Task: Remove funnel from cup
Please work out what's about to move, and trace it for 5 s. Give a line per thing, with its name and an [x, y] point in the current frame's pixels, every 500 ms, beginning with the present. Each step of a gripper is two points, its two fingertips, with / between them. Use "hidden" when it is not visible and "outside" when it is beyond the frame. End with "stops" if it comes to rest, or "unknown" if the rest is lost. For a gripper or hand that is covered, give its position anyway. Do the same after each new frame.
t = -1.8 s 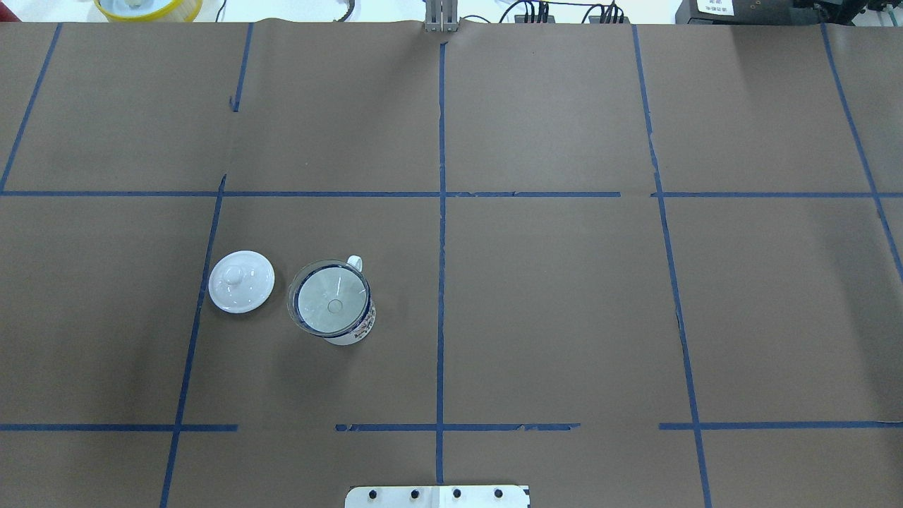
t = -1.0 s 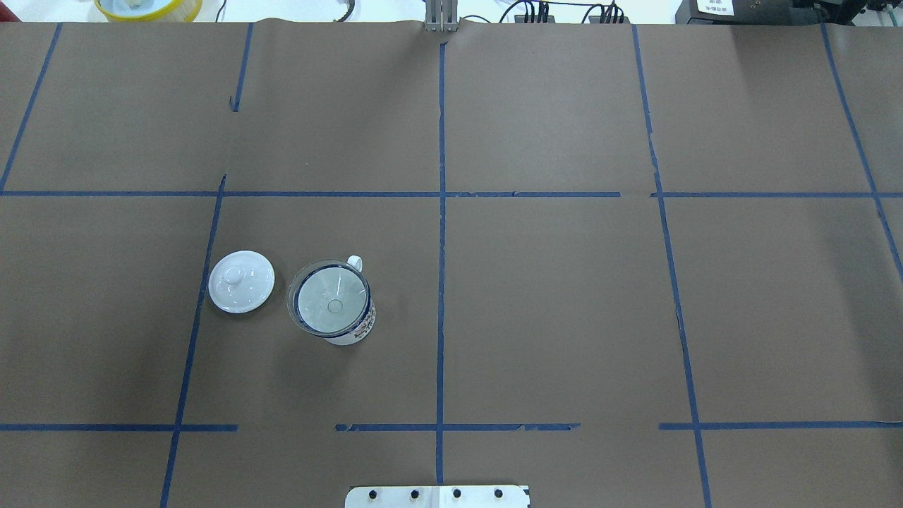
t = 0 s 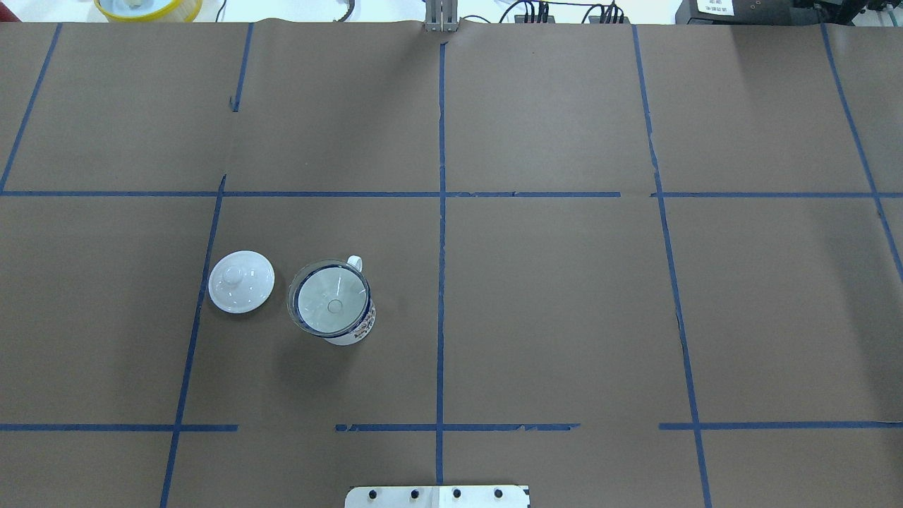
clear glass funnel: [330, 299] [330, 299] [330, 299] [330, 299] [330, 299] [330, 299] [330, 299] [330, 299] [329, 299] [313, 290] [276, 250]
robot's left gripper: outside [61, 92]/[117, 108] [188, 141]/[247, 147] [260, 211]/[321, 209] [313, 271]/[376, 267] [337, 296]/[398, 293] [338, 302]/[385, 300] [352, 302]/[379, 301] [366, 301]/[371, 301] [364, 296]/[367, 296] [323, 241]/[326, 241]

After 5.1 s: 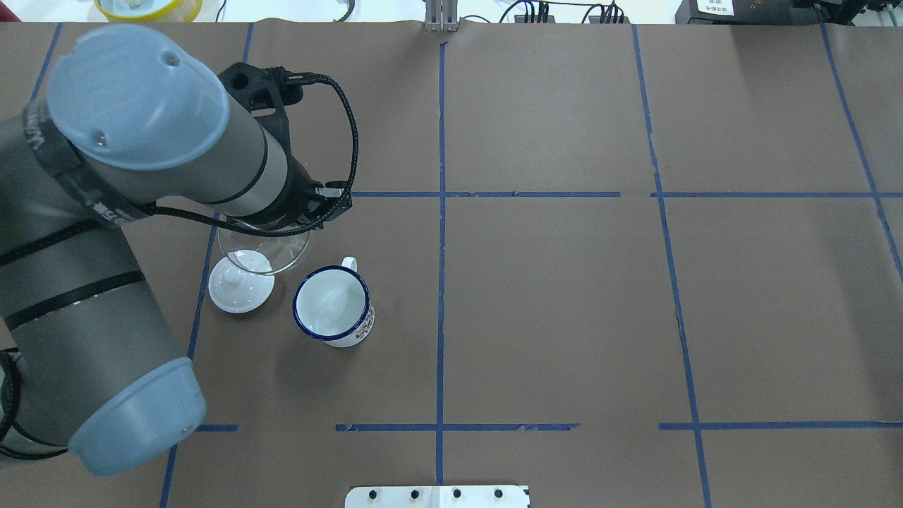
clear glass funnel: [264, 234] [260, 125] [262, 108] [264, 103] [267, 114] [269, 132] [269, 138] stops
robot's left gripper: [315, 221]/[319, 220] [300, 101]/[303, 100] [285, 42]/[287, 40] [274, 73]/[275, 71] [280, 109]/[281, 107] [279, 115]/[282, 112] [269, 127]/[291, 103] [264, 135]/[300, 107] [237, 165]/[285, 146] [230, 210]/[285, 205] [203, 235]/[257, 237]

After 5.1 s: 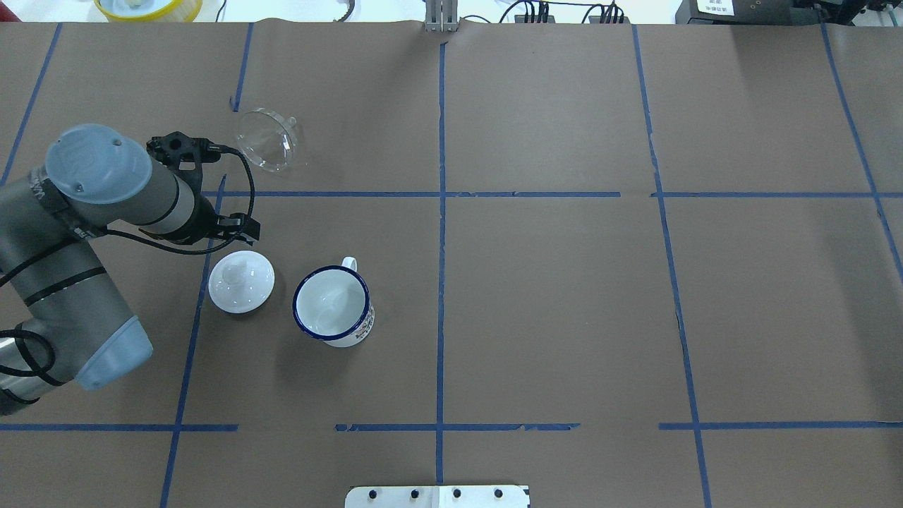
white round lid: [241, 282] [241, 282] [241, 282] [241, 282] [240, 281] [237, 278] [233, 274] [252, 268] [274, 265] [299, 278] [324, 290]
robot's left gripper: [196, 239]/[250, 241] [194, 246]/[248, 248] [206, 263]/[260, 266] [215, 274]/[263, 278] [221, 277]/[249, 279] [223, 273]/[245, 274] [212, 266]/[233, 268] [210, 240]/[235, 240] [268, 265]/[294, 262] [315, 281]/[339, 278] [315, 283]/[339, 280]

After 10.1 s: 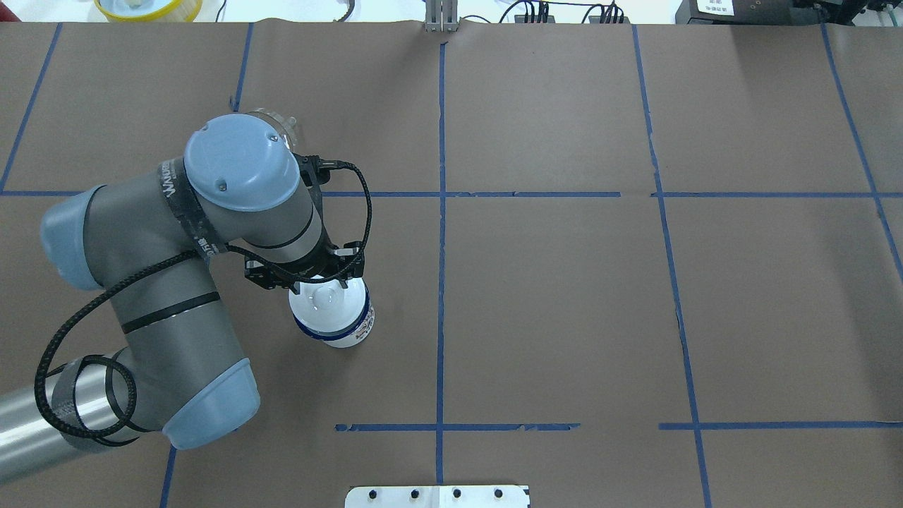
robot's left gripper: [304, 288]/[340, 284] [297, 288]/[348, 282] [307, 284]/[363, 278] [312, 281]/[371, 274] [314, 279]/[372, 273] [294, 246]/[353, 242] [172, 131]/[234, 137] outside/[20, 80] outside outside outside

